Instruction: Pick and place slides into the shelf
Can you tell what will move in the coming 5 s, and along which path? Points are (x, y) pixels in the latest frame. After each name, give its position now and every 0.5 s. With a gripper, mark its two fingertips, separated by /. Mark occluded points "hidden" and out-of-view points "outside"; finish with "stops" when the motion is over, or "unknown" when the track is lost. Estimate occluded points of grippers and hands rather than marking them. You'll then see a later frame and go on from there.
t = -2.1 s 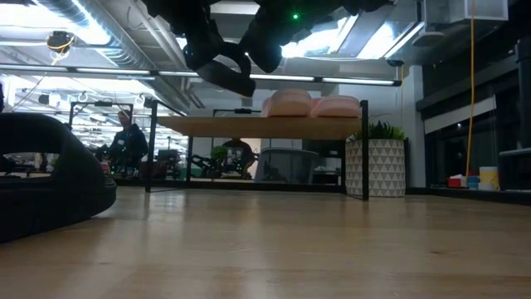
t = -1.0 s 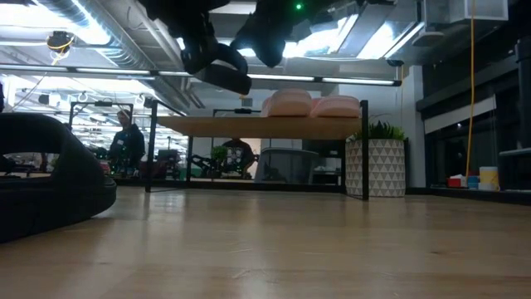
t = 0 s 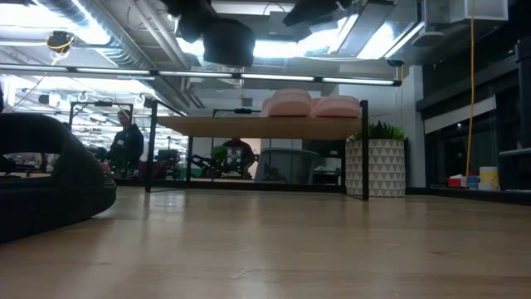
black slide sandal: (228, 44) (236, 52) (238, 67) (237, 86) (238, 98) (240, 100) (243, 102) (245, 104) stops
robot's left gripper: (224, 27)/(224, 27) (232, 36)/(232, 36) (233, 52)/(233, 52) (234, 66)/(234, 66) (234, 87)/(234, 87) (235, 87)/(235, 87) (236, 92)/(236, 92) (241, 96)/(241, 97) (242, 98)/(242, 98) (243, 98)/(243, 99) (245, 97)/(247, 100)
robot's right gripper: (284, 24)/(285, 24) (326, 18)/(326, 19) (343, 35)/(343, 35) stops

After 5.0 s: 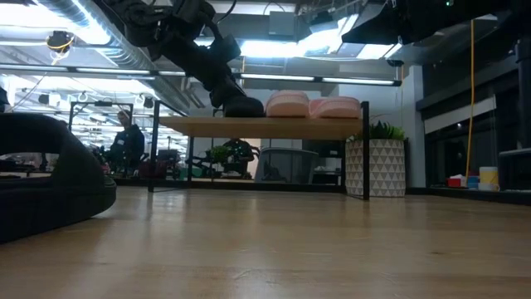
robot's left gripper: (245, 97)/(247, 100) (252, 79)/(254, 84) (245, 33)/(248, 38) (224, 16)/(225, 20) outside outside outside outside outside outside (10, 106)/outside
robot's right gripper: (343, 37)/(343, 37) (343, 37)/(343, 37) (343, 37)/(343, 37) (344, 41)/(344, 41) (351, 27)/(351, 27) (360, 24)/(359, 25) (358, 14)/(357, 15) (347, 27)/(346, 28) (330, 20)/(329, 21) stops

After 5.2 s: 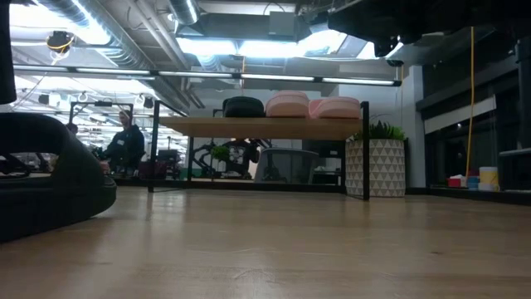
black slide sandal: (41, 180) (42, 180) (45, 180) (50, 179) (84, 136) (125, 83) (166, 30) (188, 20) (191, 38) (198, 63) (199, 84)
robot's left gripper: (9, 102)/outside (6, 112)/outside (17, 130)/outside (35, 133)/(18, 143) (26, 129)/(24, 130) (75, 55)/(75, 56) outside outside (194, 31)/(194, 31) (207, 54)/(207, 54) (205, 78)/(205, 78)
robot's right gripper: (329, 19)/(328, 20) (329, 19)/(329, 20) (329, 18)/(329, 20) (329, 18)/(329, 20) (329, 18)/(329, 20) (337, 6)/(336, 8) outside (344, 1)/(342, 3) (352, 43)/(352, 43) (349, 52)/(349, 52) (350, 55)/(349, 56)

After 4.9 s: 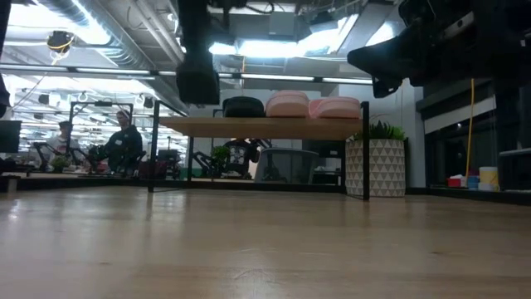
black slide sandal: (198, 81) (202, 96) (202, 97) (202, 99) (202, 102) (202, 104) stops
robot's left gripper: (201, 73)/(201, 73) (206, 87)/(206, 87) (207, 88)/(207, 88) (206, 98)/(206, 98) (212, 99)/(212, 100) (214, 101)/(214, 102) (216, 104)/(216, 104) (213, 114)/(213, 114) (214, 116)/(214, 117) (215, 114)/(214, 118) (221, 100)/(221, 108)

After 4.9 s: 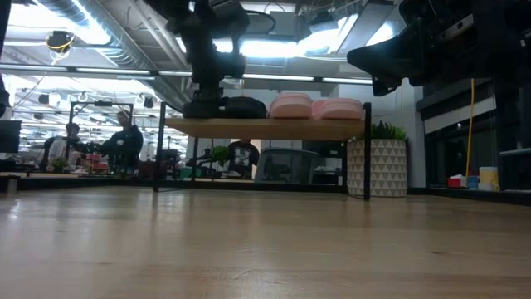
robot's left gripper: (218, 103)/(217, 111) (224, 93)/(223, 101) (218, 60)/(220, 67) (217, 69)/(217, 69) (215, 77)/(215, 77) (213, 100)/(213, 100) (218, 119)/(218, 119) (225, 83)/(225, 83) (217, 36)/(217, 36) (188, 22)/(188, 22) (151, 18)/(151, 18)
robot's right gripper: (349, 54)/(348, 55) (349, 54)/(348, 55) (349, 54)/(348, 55) (349, 52)/(348, 53) (349, 52)/(348, 54) (349, 53)/(348, 54) (349, 53)/(348, 54) (349, 54)/(348, 56) (347, 49)/(346, 50) (339, 3)/(338, 5) outside

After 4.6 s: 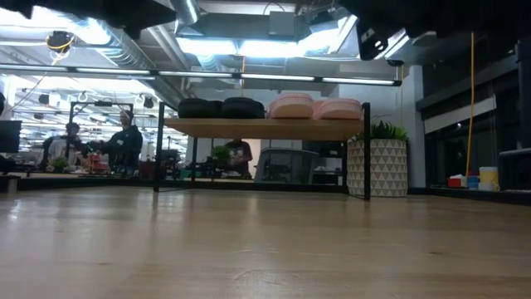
robot's left gripper: (179, 18)/(179, 18) (147, 24)/(147, 24) (123, 40)/(123, 40) (111, 51)/(111, 51) stops
robot's right gripper: outside outside outside (470, 6)/(468, 7) (478, 30)/(474, 31) (458, 29)/(455, 30) (457, 27)/(454, 28) (455, 18)/(452, 19) (434, 40)/(432, 41) (432, 57)/(430, 58) (432, 57)/(430, 58)

